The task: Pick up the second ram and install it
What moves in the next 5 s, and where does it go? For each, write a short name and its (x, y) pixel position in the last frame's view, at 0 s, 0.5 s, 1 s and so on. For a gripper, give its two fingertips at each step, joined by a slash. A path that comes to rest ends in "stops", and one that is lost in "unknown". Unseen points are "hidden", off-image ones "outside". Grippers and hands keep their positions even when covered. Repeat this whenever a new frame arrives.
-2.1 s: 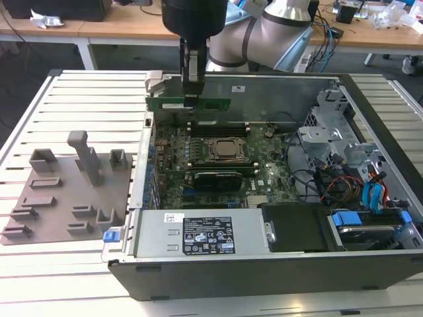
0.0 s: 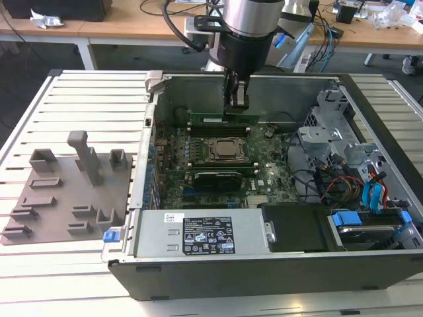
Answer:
green RAM stick: (224, 120) (227, 122) (231, 124) (231, 125) (231, 126) (231, 127) (230, 130) (230, 135) (229, 140) (229, 144) (228, 148)
gripper: (227, 117)/(227, 119) (233, 121)/(233, 123) (233, 122)/(233, 123) (233, 122)/(233, 123) (233, 124)/(233, 125) (233, 125)/(233, 126) (232, 128)/(233, 130) (232, 135)/(232, 136) (231, 139)/(231, 141) (230, 143)/(231, 144) (230, 147)/(230, 149)

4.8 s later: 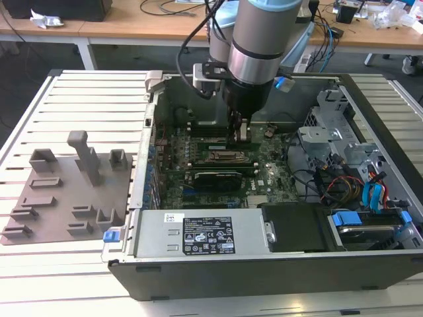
green RAM stick: (228, 147) (228, 151) (227, 155) (225, 158) (225, 160) (224, 160) stops
gripper: (230, 145)/(230, 146) (229, 150)/(229, 151) (227, 154)/(227, 155) (227, 157)/(227, 158) (226, 158)/(226, 159) (226, 158)/(226, 160) (226, 159)/(226, 160) (226, 160)/(226, 161) stops

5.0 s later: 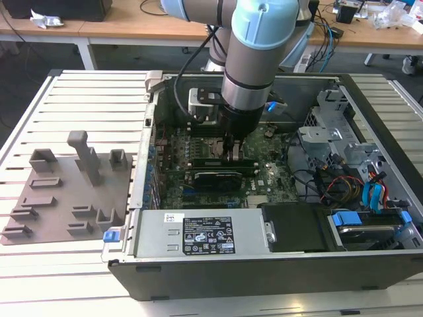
gripper: (225, 161)/(226, 164) (227, 149)/(227, 153) (227, 146)/(227, 146) (227, 146)/(227, 146) (232, 150)/(232, 150) (244, 156)/(244, 156) (247, 158)/(247, 158) (240, 155)/(240, 155) (219, 157)/(219, 157) (204, 158)/(204, 158) (202, 160)/(202, 160)

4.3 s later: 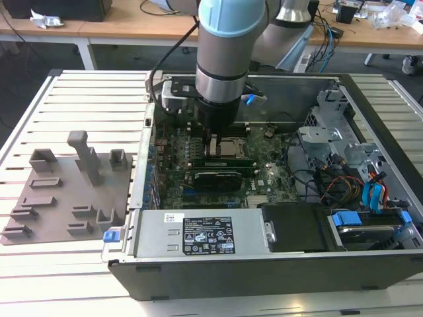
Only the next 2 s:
gripper: (208, 158)/(208, 158) (202, 159)/(202, 159) (202, 160)/(202, 160) (211, 157)/(211, 157) (226, 156)/(226, 156)

